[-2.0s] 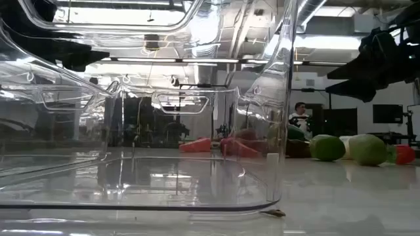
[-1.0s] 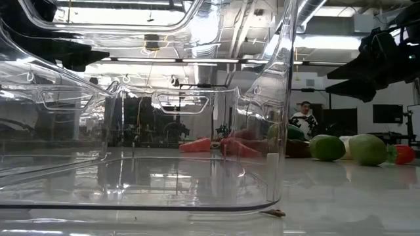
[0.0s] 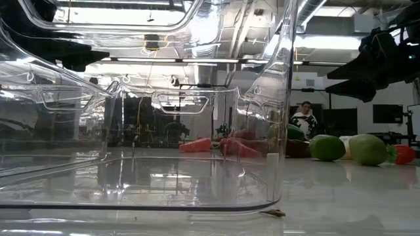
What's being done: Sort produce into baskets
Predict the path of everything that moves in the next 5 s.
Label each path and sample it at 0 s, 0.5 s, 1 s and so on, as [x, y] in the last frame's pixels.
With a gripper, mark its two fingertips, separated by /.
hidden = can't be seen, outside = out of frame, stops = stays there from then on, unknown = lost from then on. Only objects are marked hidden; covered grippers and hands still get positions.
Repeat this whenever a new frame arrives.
orange carrot: [196, 146] [196, 146] [196, 146] [196, 146] [196, 146] [196, 146] [196, 146] [196, 146] [196, 146] [194, 144] [185, 81]
robot's left gripper: [110, 55]/[93, 47] [110, 55]/[93, 47] [110, 59]/[94, 41] [113, 54]/[101, 33] [139, 65]/[138, 54] [176, 79]/[180, 73] [194, 114]/[201, 111] [193, 129]/[205, 130] [187, 148]/[197, 149] [187, 149]/[189, 149] [178, 88]/[179, 85]
robot's right gripper: [327, 78]/[326, 92] [327, 78]/[326, 92] [327, 78]/[326, 92] [326, 32]/[324, 50] [326, 34]/[323, 55] [338, 49]/[325, 73] [327, 42]/[320, 63] [330, 40]/[320, 63] [330, 38]/[320, 61] [333, 31]/[321, 56] [336, 28]/[322, 56]

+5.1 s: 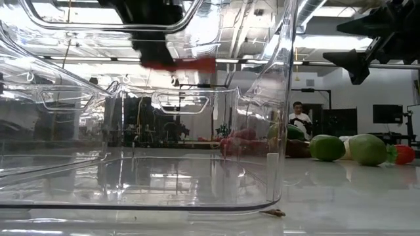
orange carrot: [182, 65] [178, 16] [179, 112] [176, 149] [175, 150] [175, 150] [175, 150] [175, 150] [175, 149] [176, 150] [180, 150]
red sweet potato: [243, 146] [243, 146] [243, 146] [243, 146] [243, 146] [242, 146] [241, 146] [240, 146] [225, 101] [206, 62] [188, 98]
robot's left gripper: [173, 70]/[173, 65] [167, 41]/[164, 33] [176, 84]/[172, 71] [219, 84]/[224, 77] [238, 111]/[246, 106] [235, 139]/[241, 141] [231, 142]/[235, 145] [229, 132]/[229, 132] [238, 60]/[236, 55] [176, 70]/[169, 68] [168, 85]/[163, 82]
robot's right gripper: [336, 27]/[322, 55] [336, 27]/[323, 56] [335, 29]/[322, 57] [335, 34]/[323, 61] [335, 34]/[322, 60] [335, 38]/[323, 64] [335, 37]/[323, 63] [335, 37]/[323, 63] [335, 34]/[322, 60] [332, 43]/[320, 69] [313, 69]/[307, 86]

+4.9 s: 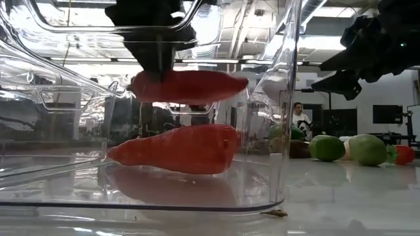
orange carrot: [181, 150] [178, 150] [178, 150] [178, 150] [178, 150] [178, 150] [181, 149] [178, 153] [175, 156] stops
red sweet potato: [188, 87] [189, 144] [188, 144] [188, 144] [188, 144] [188, 144] [193, 144] hidden hidden hidden hidden
brown vegetable with green end: [276, 144] [276, 144] [276, 144] [276, 137] [279, 120] [255, 44] [185, 87] [157, 132] [156, 138] stops
dark green lime: [327, 148] [327, 148] [327, 148] [327, 148] [327, 148] [327, 148] [327, 148] [327, 148] [327, 148] [327, 148] [315, 132]
robot's left gripper: [166, 88]/[160, 86] [167, 85]/[159, 81] [179, 59]/[172, 54] [168, 12]/outside [166, 19]/[164, 1] outside outside outside outside outside outside
robot's right gripper: [317, 66]/[310, 86] [296, 93]/[296, 99] [279, 134]/[285, 131] [274, 153]/[279, 148] [275, 149]/[277, 147] [253, 36]/[251, 46] [193, 6]/[190, 29] [277, 32]/[267, 48] [326, 105]/[320, 97] [318, 139]/[316, 131] [320, 155]/[318, 147]

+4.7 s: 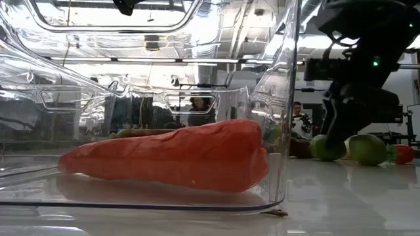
dark green lime: [327, 148] [307, 121] [239, 77] [139, 24] [49, 76] [11, 135] [13, 138] [18, 138] stops
light green oval fruit: [368, 149] [375, 149] stops
robot's right gripper: [320, 149]/[317, 141] [312, 144]/[310, 139] [249, 31]/[249, 47] outside/[134, 13] outside/[90, 16] outside/[249, 19] outside outside outside [385, 86]/[339, 89] outside/[168, 24]

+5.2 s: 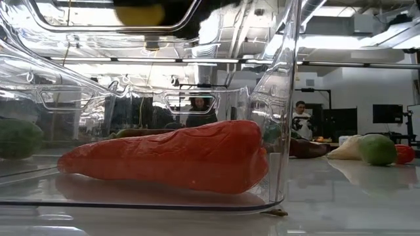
yellow lemon: [139, 12] [54, 64] [1, 136] [3, 138] [3, 138] [3, 138] [3, 138] [3, 138] hidden hidden hidden
light green oval fruit: [377, 149] [377, 149] [377, 149] [377, 149] [378, 149] [362, 135] [278, 68] [188, 50] [88, 107] [29, 142] [29, 142]
robot's right gripper: outside/[126, 25] outside/[70, 28] [214, 32]/[215, 38] [341, 103]/[335, 99] [364, 148]/[358, 137] [374, 158]/[370, 148] [299, 62]/[299, 75] outside/[139, 15] [102, 17]/[121, 46] [274, 77]/[269, 76] [375, 114]/[371, 105]

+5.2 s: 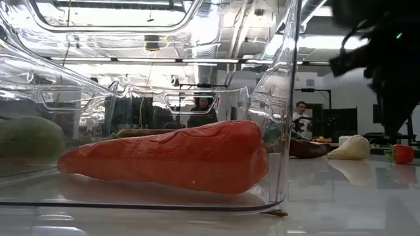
red strawberry: [402, 155] [402, 155] [400, 154] [396, 154] [335, 116] [242, 28] [139, 38] [73, 144] hidden hidden hidden
robot's right gripper: [389, 135]/[385, 125] [405, 154]/[400, 142] [405, 160]/[400, 151] [400, 157]/[397, 152] [333, 111]/[332, 115] [248, 12]/[246, 28] outside/[130, 14] [102, 18]/[117, 46] [306, 26]/[287, 42] outside outside

